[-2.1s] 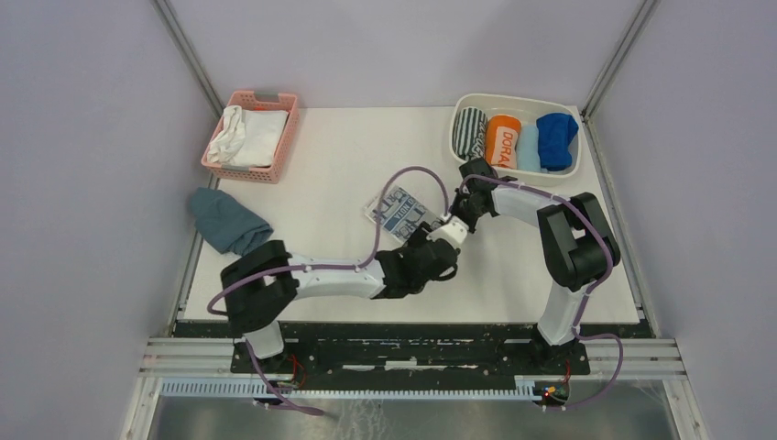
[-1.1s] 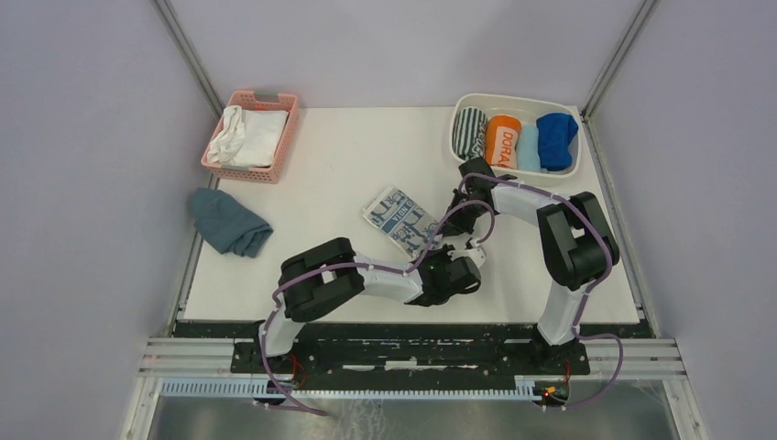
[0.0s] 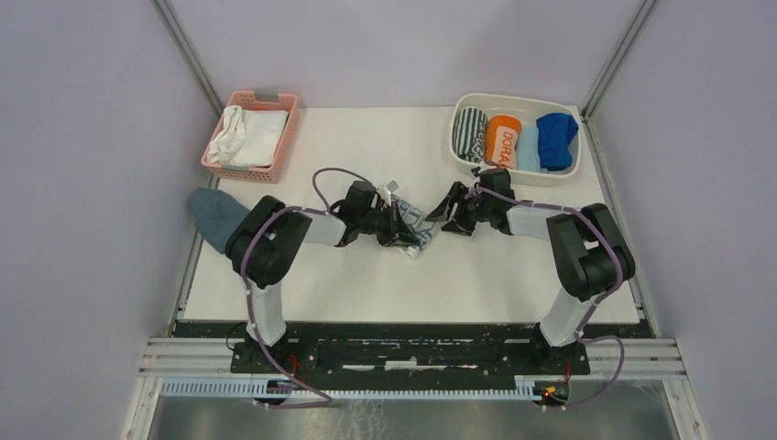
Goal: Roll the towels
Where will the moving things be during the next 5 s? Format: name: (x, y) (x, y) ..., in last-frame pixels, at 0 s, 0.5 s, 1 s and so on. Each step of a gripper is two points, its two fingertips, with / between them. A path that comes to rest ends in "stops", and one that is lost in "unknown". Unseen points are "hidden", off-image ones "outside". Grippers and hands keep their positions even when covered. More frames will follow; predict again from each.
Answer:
robot's left gripper: (420, 244)/(420, 244) (417, 243)/(417, 243) (409, 240)/(425, 241) (434, 248)/(450, 263) (430, 252)/(440, 265) (425, 248)/(425, 249) (423, 245)/(423, 245) (424, 247)/(424, 247) (416, 246)/(424, 245) (426, 244)/(447, 258) (424, 247)/(433, 258)
robot's right gripper: (428, 218)/(441, 227) (431, 227)/(433, 228) (442, 231)/(442, 231) (444, 236)/(444, 236) (443, 237)/(443, 237) (435, 229)/(439, 231) (430, 220)/(443, 226) (424, 224)/(437, 232) (436, 231)/(436, 232) (442, 233)/(443, 234) (441, 235)/(442, 235)

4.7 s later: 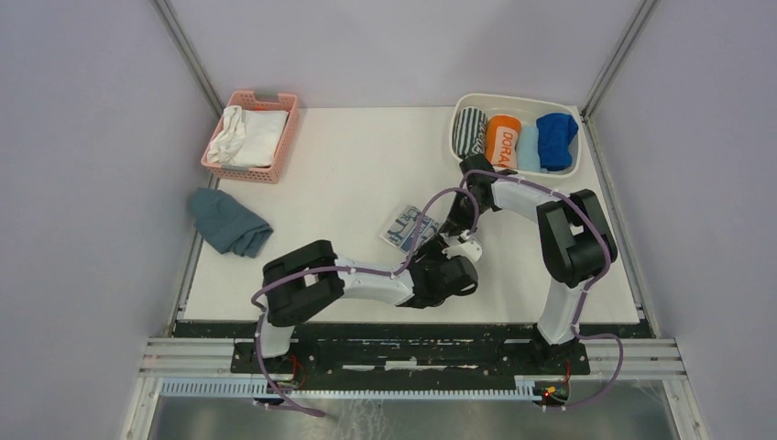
robot's left gripper: (421, 247)/(438, 262) (426, 251)/(429, 254) (417, 241)/(420, 242) (419, 245)/(421, 244) (408, 250)/(425, 249) (422, 244)/(445, 259) (424, 252)/(428, 256) (415, 244)/(415, 244) (415, 246)/(416, 245) (407, 244)/(428, 249) (414, 242)/(438, 258)
robot's right gripper: (442, 235)/(443, 235) (437, 232)/(442, 235) (432, 220)/(446, 229) (428, 222)/(438, 231) (435, 228)/(437, 229) (437, 232)/(440, 233) (434, 231)/(439, 233) (426, 215)/(441, 223) (421, 226)/(428, 231) (428, 228)/(431, 230) (428, 230)/(431, 232)

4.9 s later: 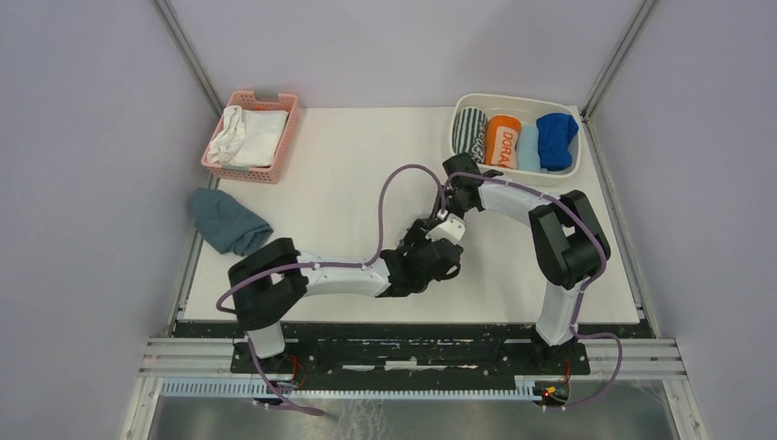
blue and white patterned towel: (424, 232) (421, 232) hidden hidden (423, 228) (449, 211) (505, 156) (550, 147) stops
robot's left gripper: (415, 239)/(439, 255) (413, 246)/(423, 254) (409, 244)/(417, 245) (413, 244)/(422, 244) (417, 245)/(432, 247) (381, 218)/(405, 219) (329, 198)/(357, 198) (326, 206)/(353, 207) (326, 210)/(353, 210) (325, 209)/(353, 209) (315, 199)/(345, 198)
robot's right gripper: (428, 230)/(431, 232) (423, 228)/(432, 232) (418, 222)/(435, 230) (409, 226)/(425, 235) (407, 228)/(415, 232) (434, 227)/(440, 228) (502, 154)/(508, 155) (543, 148)/(548, 151) (542, 155)/(548, 157) (539, 148)/(557, 154) (543, 143)/(572, 155)

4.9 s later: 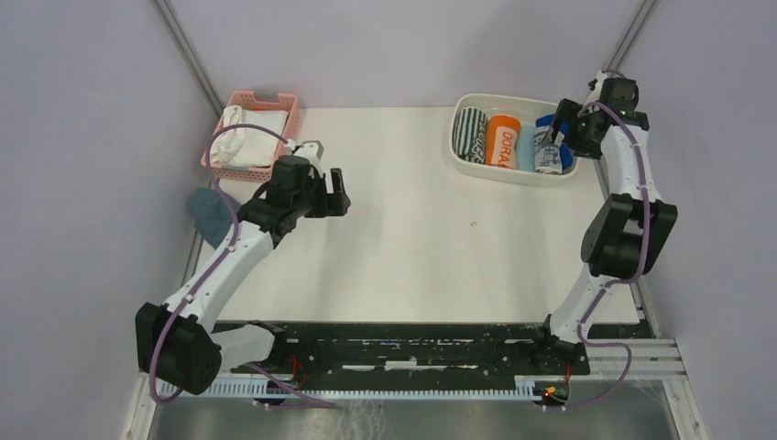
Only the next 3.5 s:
robot's left gripper: (319, 202)/(348, 201) (282, 191)/(316, 187) (276, 197)/(311, 192) (286, 199)/(320, 195) stops
robot's right gripper: (543, 141)/(572, 152) (535, 164)/(562, 179) (522, 169)/(546, 183) (521, 170)/(544, 183) (520, 170)/(544, 183) (519, 167)/(543, 178) (518, 166)/(542, 177) (511, 168)/(536, 177)

